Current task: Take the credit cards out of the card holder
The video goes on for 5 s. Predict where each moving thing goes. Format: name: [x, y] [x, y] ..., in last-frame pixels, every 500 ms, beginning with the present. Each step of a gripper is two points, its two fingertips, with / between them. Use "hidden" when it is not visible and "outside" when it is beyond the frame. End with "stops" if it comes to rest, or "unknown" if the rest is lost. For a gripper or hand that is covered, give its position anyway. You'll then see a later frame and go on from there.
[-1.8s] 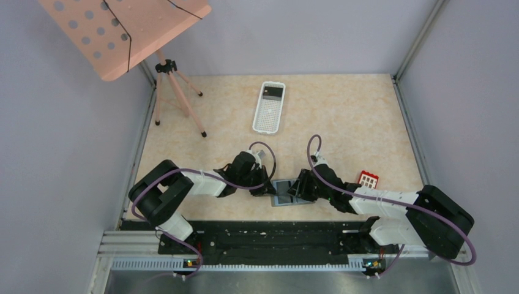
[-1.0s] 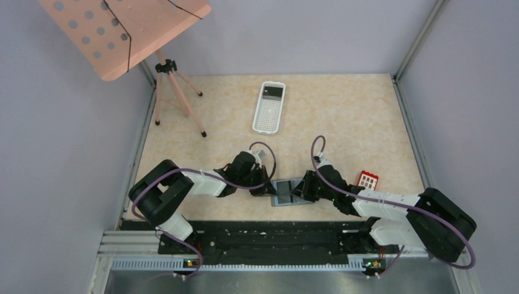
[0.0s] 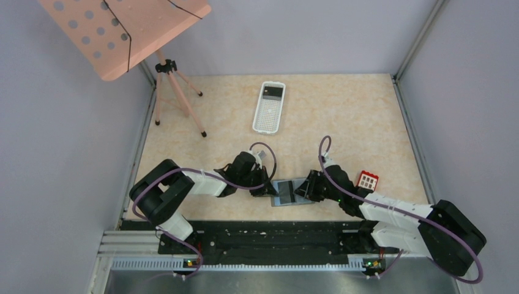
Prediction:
black credit card: [286, 192] [286, 192] [286, 192] [290, 191] [298, 186] [300, 173] [301, 169] [301, 168] [300, 168] [297, 168] [288, 152]
robot's left gripper: [278, 195]/[278, 195] [278, 195]/[278, 195] [278, 196]/[278, 196] [278, 196]/[278, 196] [278, 187]/[280, 187] [277, 168]/[284, 172] [281, 168]/[286, 182] [289, 172]/[293, 186] [291, 168]/[294, 176] [290, 173]/[290, 173] [285, 165]/[285, 165]
robot's right gripper: [294, 191]/[297, 192] [290, 192]/[293, 192] [291, 193]/[291, 193] [296, 192]/[296, 192] [302, 188]/[302, 188] [306, 175]/[306, 175] [307, 170]/[307, 170] [307, 169]/[307, 169] [306, 170]/[306, 170] [302, 168]/[302, 168] [310, 161]/[316, 167]

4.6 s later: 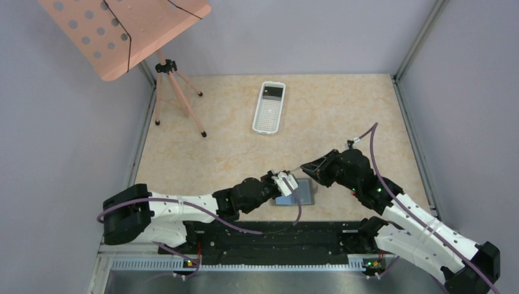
black credit card: [296, 169] [285, 146] [265, 114] [262, 103] [268, 92] [265, 86] [270, 87] [273, 87] stops
robot's left gripper: [289, 172]/[289, 172] [280, 157]/[280, 157] [254, 122]/[254, 122] [256, 106]/[256, 106] [263, 90]/[263, 90] [260, 89]/[260, 89] [265, 89]/[265, 89] [266, 89]/[266, 89] stops
robot's right gripper: [302, 166]/[303, 168] [313, 162]/[319, 166] [307, 171]/[318, 173] [298, 171]/[313, 173] [299, 165]/[315, 167] [297, 161]/[314, 163] [298, 156]/[315, 159] [297, 153]/[315, 156] [296, 149]/[313, 152] stops

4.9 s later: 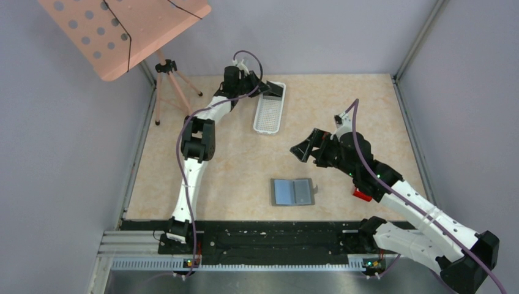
robot's left gripper: [268, 89]/[269, 88] [268, 86]/[270, 85] [267, 85]/[270, 83] [266, 85]/[270, 82] [266, 85]/[271, 83] [265, 85]/[271, 83] [263, 83]/[270, 81] [261, 84]/[269, 81] [266, 125]/[273, 124] [280, 182]/[285, 183] [282, 195]/[283, 195]
robot's right gripper: [292, 148]/[310, 152] [291, 147]/[309, 150] [291, 146]/[309, 150] [291, 146]/[309, 149] [290, 146]/[308, 149] [290, 146]/[308, 149] [289, 146]/[306, 149] [289, 148]/[307, 151] [293, 168]/[305, 170] [300, 189]/[308, 191] [301, 189]/[309, 191]

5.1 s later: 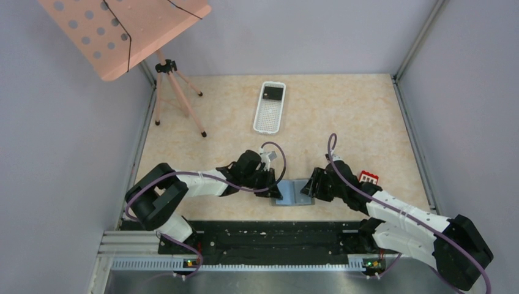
grey card holder with blue sleeves: [293, 192] [290, 192] [290, 192] [289, 192] [287, 191] [284, 191] [282, 192] [280, 192] [278, 192] [274, 192] [272, 191]
robot's left gripper: [281, 198]/[282, 198] [280, 203]/[281, 203] [281, 203]/[282, 203] [280, 203]/[281, 203] [281, 203]/[282, 203] [280, 202]/[281, 202] [270, 192]/[271, 192] [264, 193]/[266, 194] [269, 196]/[270, 196] [269, 196]/[270, 197] [262, 193]/[263, 193]
robot's right gripper: [302, 191]/[310, 193] [303, 192]/[309, 194] [304, 189]/[311, 192] [302, 190]/[308, 192] [297, 188]/[301, 189] [292, 186]/[295, 187] [292, 188]/[295, 190] [291, 189]/[294, 191] [280, 192]/[285, 193] [278, 190]/[282, 191] [276, 190]/[280, 191]

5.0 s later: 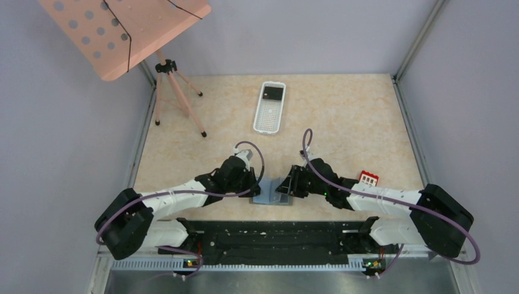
grey card holder with blue sleeves: [272, 191] [270, 191] [269, 191] [269, 190] [279, 192] [286, 197] [289, 198] stops
robot's left gripper: [260, 192]/[262, 192] [252, 187]/[258, 187] [249, 187]/[254, 186] [245, 188]/[251, 187] [259, 192]/[259, 192] [265, 196]/[265, 196] [266, 199]/[266, 199] stops
robot's right gripper: [276, 190]/[280, 191] [275, 189]/[279, 190] [275, 187]/[279, 188] [275, 187]/[279, 188] [283, 187]/[288, 188] [296, 189]/[302, 190] [299, 194]/[306, 195] [299, 193]/[304, 194] [289, 191]/[295, 192] [287, 190]/[290, 190] [286, 190]/[290, 191]

